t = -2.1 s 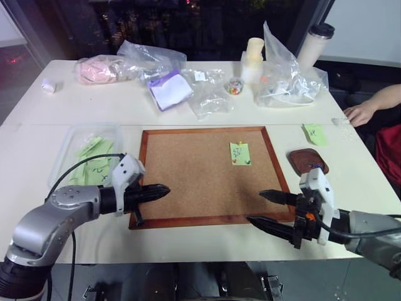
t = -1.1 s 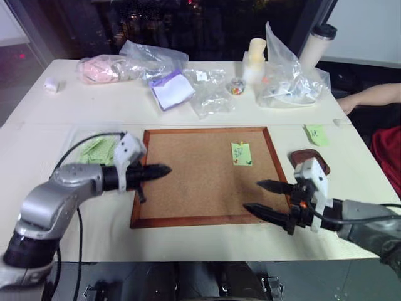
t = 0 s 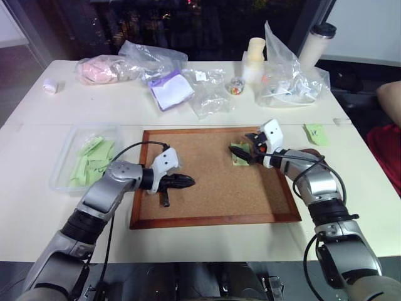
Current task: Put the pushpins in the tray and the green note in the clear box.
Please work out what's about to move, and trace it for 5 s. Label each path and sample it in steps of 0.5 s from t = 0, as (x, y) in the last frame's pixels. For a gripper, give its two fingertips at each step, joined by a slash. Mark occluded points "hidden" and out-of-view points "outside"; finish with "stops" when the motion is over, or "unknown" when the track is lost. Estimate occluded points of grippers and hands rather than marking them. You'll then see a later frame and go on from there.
yellow pushpin: (241, 143) (243, 139) (254, 121) hidden hidden hidden (311, 163) (311, 163) (311, 163) hidden hidden
green pushpin: (248, 162) (248, 162) (248, 162) (246, 162) (247, 162) (248, 162) (248, 162) (249, 160) (250, 156) (279, 141) (306, 157)
right gripper: (229, 147)/(244, 135) (239, 140)/(242, 137) (252, 120)/(254, 119) (315, 147)/(317, 145) (291, 156)/(299, 151) (262, 159)/(277, 150) (237, 163)/(257, 151) (239, 162)/(252, 154) (248, 156)/(251, 154) (277, 141)/(280, 139) (302, 157)/(309, 155)

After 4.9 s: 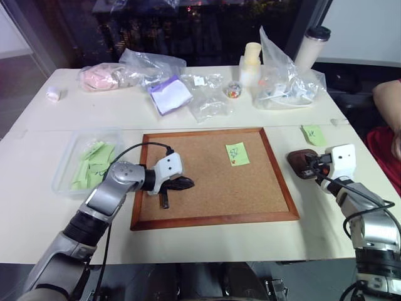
red pushpin: (233, 162) (233, 162) (233, 162) (233, 162) (233, 162) (232, 162) (234, 145) (232, 143) (232, 141) (228, 141) (230, 139)
green note with handwriting: (237, 154) (237, 154) (237, 154) (236, 154) (236, 154) (236, 154) (237, 139) (236, 136) (236, 133) (234, 134) (229, 142)
left gripper: (194, 183)/(194, 185) (195, 183)/(194, 185) (195, 183)/(194, 185) (194, 183)/(192, 185) (194, 183)/(192, 185) (194, 183)/(192, 185) (194, 183)/(192, 185) (189, 157)/(192, 163) (223, 131)/(218, 137) (241, 124)/(233, 132) (241, 129)/(238, 132)
right gripper: (305, 156)/(307, 154) (294, 158)/(315, 156) (311, 134)/(335, 139) (247, 156)/(267, 143) (217, 172)/(235, 157) (229, 162)/(232, 160) (232, 145)/(234, 143) (230, 143)/(232, 140) (230, 140)/(232, 138) stops

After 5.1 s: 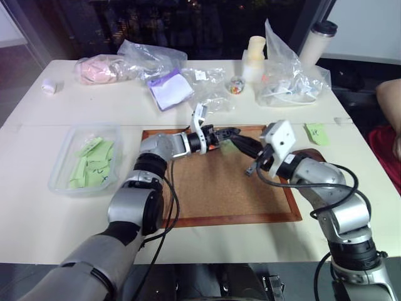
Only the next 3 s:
red pushpin: (231, 138) (272, 117) hidden hidden (313, 164) hidden hidden
green note with handwriting: (228, 144) (224, 147) (226, 152) (216, 143) (199, 119) hidden hidden
left gripper: (241, 130)/(239, 132) (239, 134)/(237, 136) (249, 150)/(248, 152) (236, 137)/(236, 140) (164, 108)/(164, 110) (76, 123)/(90, 122) (64, 137)/(93, 135)
right gripper: (229, 138)/(231, 135) (278, 126)/(280, 124) (307, 162)/(313, 159) (301, 149)/(325, 146) (270, 140)/(294, 128) (215, 169)/(227, 146) (215, 167)/(227, 145)

